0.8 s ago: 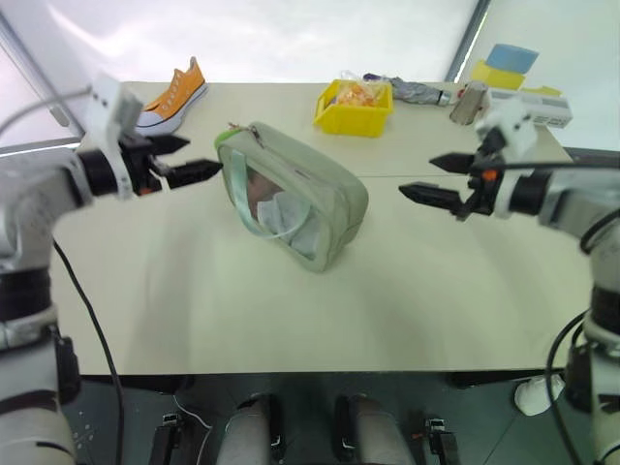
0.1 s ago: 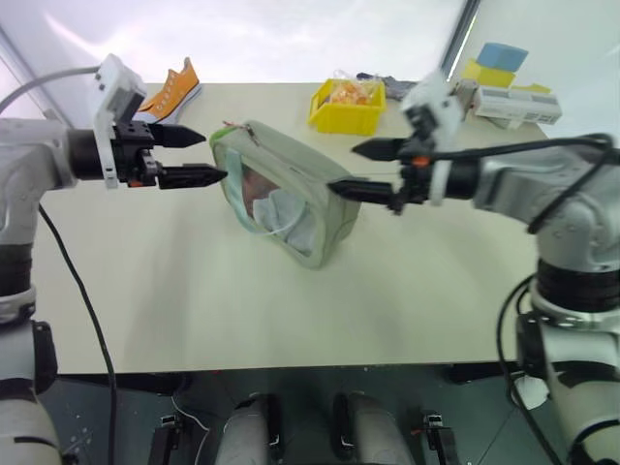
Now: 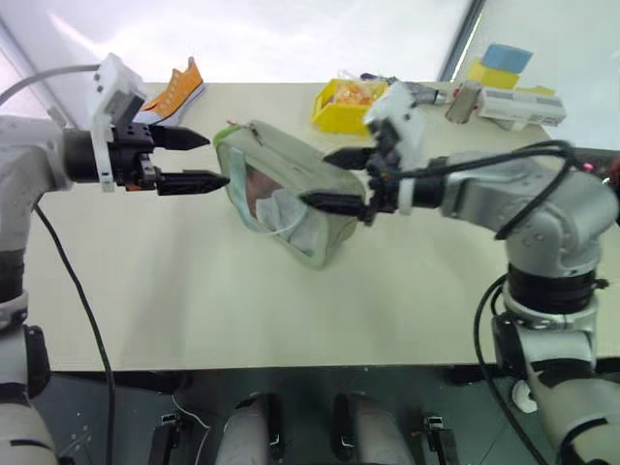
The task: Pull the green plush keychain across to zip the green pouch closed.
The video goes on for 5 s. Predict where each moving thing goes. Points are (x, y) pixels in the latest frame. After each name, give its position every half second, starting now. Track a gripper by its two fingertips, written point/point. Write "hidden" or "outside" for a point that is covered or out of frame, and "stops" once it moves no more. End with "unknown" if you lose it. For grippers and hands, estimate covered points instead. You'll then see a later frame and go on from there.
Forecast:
green pouch: (291, 193) (291, 193) (292, 194) (301, 197) (311, 201) stops
green plush keychain: (229, 138) (231, 138) (232, 138) (235, 152) (238, 166) (240, 177) (236, 171) (234, 165) (233, 155) (232, 147) (235, 153)
left gripper: (211, 141)/(231, 180) (209, 147)/(231, 185) (207, 151)/(232, 188) (200, 153)/(225, 187) (192, 154)/(218, 186) (184, 151)/(212, 181) (199, 146)/(228, 173) (218, 156)/(241, 178) (226, 162)/(239, 175) (228, 160)/(237, 170) (216, 151)/(242, 179)
right gripper: (323, 158)/(297, 197) (311, 172)/(297, 195) (308, 173)/(296, 197) (334, 170)/(325, 199) (361, 167)/(354, 201) (380, 172)/(375, 207) (375, 190)/(368, 209) (374, 192)/(366, 203) stops

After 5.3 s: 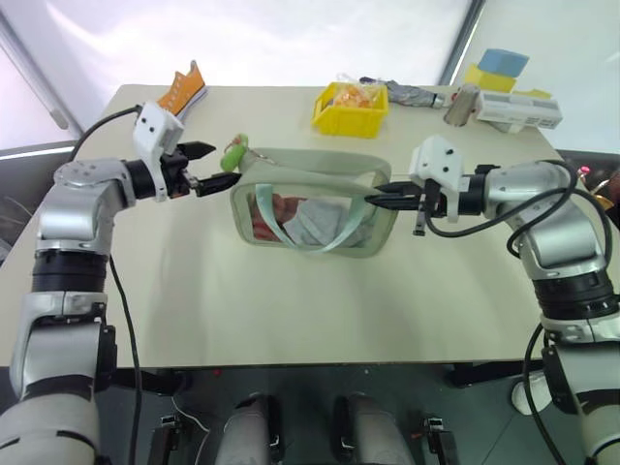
green plush keychain: (234, 153) (235, 145) (249, 142) (269, 148) (288, 153) (294, 150) (298, 154) (309, 159) (349, 173) (390, 186) (406, 200)
left gripper: (217, 147)/(242, 174) (232, 152)/(237, 158) (235, 152)/(240, 166) (237, 160)/(245, 185) (240, 170)/(249, 200) (249, 181)/(253, 187) (251, 184)/(256, 191) stops
right gripper: (373, 188)/(364, 199) (372, 188)/(363, 199) (372, 187)/(364, 198) (372, 186)/(363, 197) (371, 185)/(362, 196) (353, 154)/(340, 172) (317, 105)/(295, 135) (328, 141)/(308, 159) (361, 162)/(347, 175) (394, 183)/(386, 190) (405, 200)/(400, 204)

